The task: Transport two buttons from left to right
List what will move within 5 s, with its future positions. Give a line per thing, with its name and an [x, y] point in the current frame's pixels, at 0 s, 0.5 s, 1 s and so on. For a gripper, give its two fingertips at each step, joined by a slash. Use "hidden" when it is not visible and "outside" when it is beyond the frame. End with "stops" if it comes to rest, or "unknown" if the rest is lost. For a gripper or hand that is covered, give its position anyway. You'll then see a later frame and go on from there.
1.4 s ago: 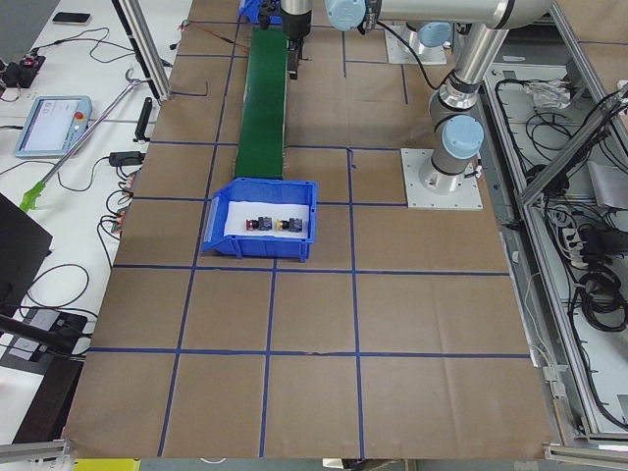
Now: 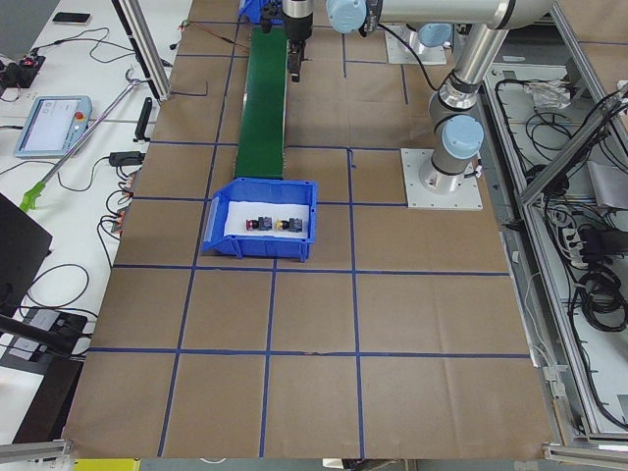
yellow push button: [289, 225] [289, 225] [289, 225] [289, 225] [289, 225] [289, 225] [289, 225] [289, 225] [289, 224] [287, 217] [285, 211]
robot's left gripper: [296, 81]/[300, 62] [291, 98]/[294, 76] [290, 136]/[292, 112] [289, 182]/[292, 156] [279, 206]/[282, 179] [276, 223]/[278, 198] [278, 232]/[281, 207] [283, 234]/[285, 210] [286, 235]/[288, 212] [288, 229]/[288, 218] [288, 223]/[288, 212]

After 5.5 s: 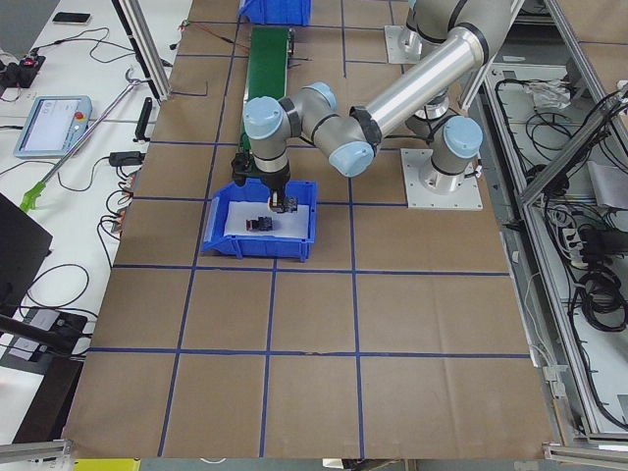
yellow push button: [283, 204] [273, 178] [264, 152] [257, 131] [259, 136] [259, 138] [259, 136] [260, 132] hidden hidden hidden
robot's left gripper: [281, 211]/[282, 200] [263, 182]/[264, 171] [257, 141]/[257, 131] [256, 137]/[257, 128] [258, 142]/[259, 133] [257, 143]/[258, 134] [251, 139]/[253, 120] [253, 120]/[256, 100] [249, 146]/[251, 124] [255, 195]/[259, 169] [256, 213]/[260, 186]

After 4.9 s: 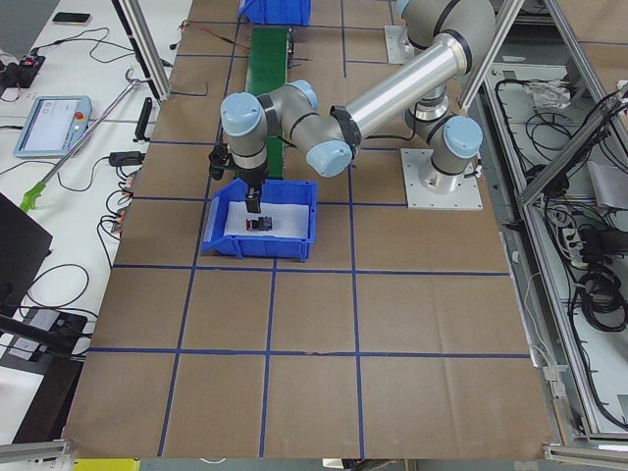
yellow push button: hidden hidden hidden [262, 105] [262, 101] [263, 97] [263, 92] [264, 88] [264, 84] hidden [265, 75]
red push button: [259, 224] [259, 224] [259, 224] [259, 224] [259, 224] [259, 224] [257, 217] [255, 205] [251, 191] [244, 159] [247, 138]
robot's left gripper: [257, 211]/[261, 184] [251, 221]/[255, 195] [253, 228]/[258, 204] [253, 234]/[258, 210] [255, 237]/[258, 213] [256, 234]/[258, 217] [254, 229]/[256, 218] [251, 220]/[253, 209] [249, 202]/[251, 190] [240, 170]/[244, 159] [243, 141]/[247, 131]

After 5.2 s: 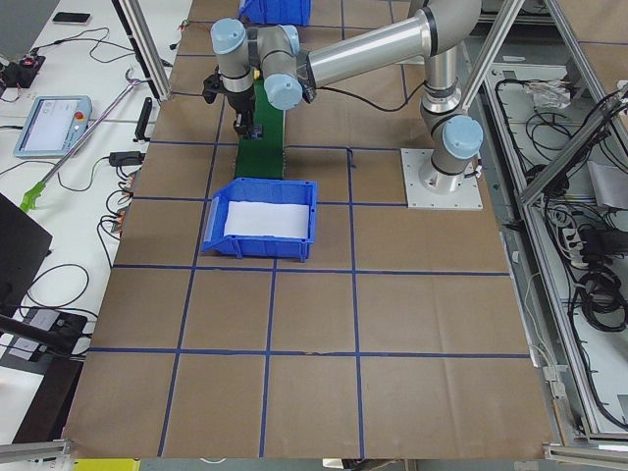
yellow push button: [265, 75] hidden hidden hidden hidden [267, 54] [267, 52] hidden hidden hidden hidden
red push button: [249, 131] [259, 138] [260, 145] [260, 146] [260, 143] [260, 139] [260, 135] [260, 130] [261, 125] [261, 120] [262, 116]
robot's left gripper: [248, 138]/[251, 129] [259, 145]/[261, 136] [259, 154]/[261, 145] [255, 155]/[258, 142] [245, 142]/[251, 121] [267, 111]/[271, 90] [286, 88]/[289, 68] [294, 86]/[297, 66] stops
robot's right gripper: outside outside [290, 8]/outside [287, 15]/[286, 1] [277, 22]/[277, 9] [264, 34]/[265, 21] [261, 47]/[262, 35] [267, 52]/[267, 39] [271, 50]/[272, 40] [272, 29]/[273, 23] outside

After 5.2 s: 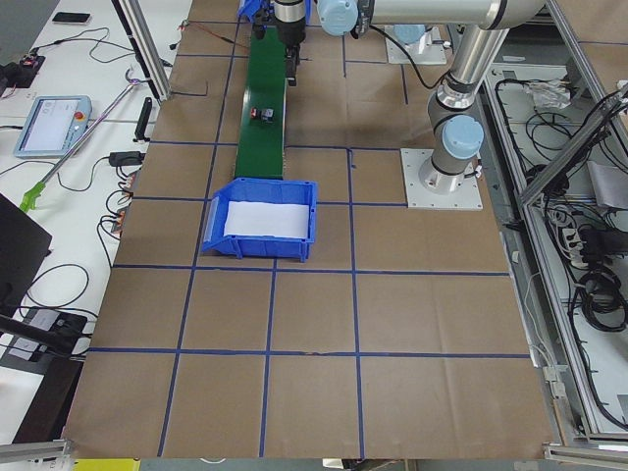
red push button: [262, 114] [262, 109] [262, 105] [263, 101] [263, 96] [264, 92] [264, 89] [264, 85] [265, 81] [265, 77] [265, 74]
robot's right gripper: outside outside outside [290, 1]/outside [293, 5]/outside [291, 3]/outside outside outside outside outside outside

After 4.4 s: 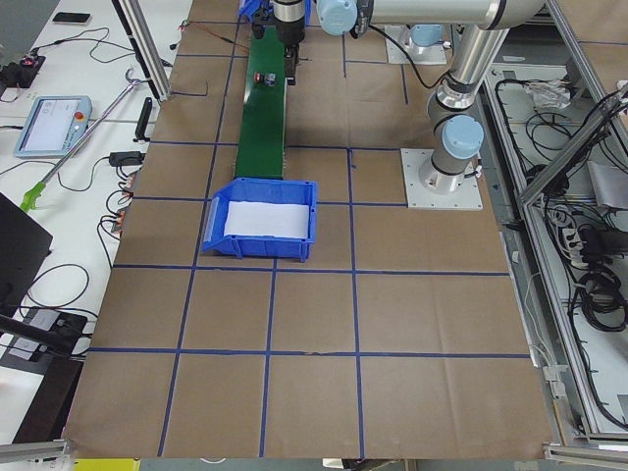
red push button: [265, 79] [265, 75] [266, 71] [266, 67] [266, 64] [266, 60] [267, 57] [267, 54] [267, 51] [267, 49] hidden
robot's right gripper: outside outside [278, 6]/outside [269, 20]/[273, 8] [266, 30]/[269, 17] [266, 38]/[270, 26] [267, 46]/[270, 35] [266, 52]/[269, 40] [267, 55]/[270, 44] [271, 51]/[272, 45] [267, 21]/[269, 15]

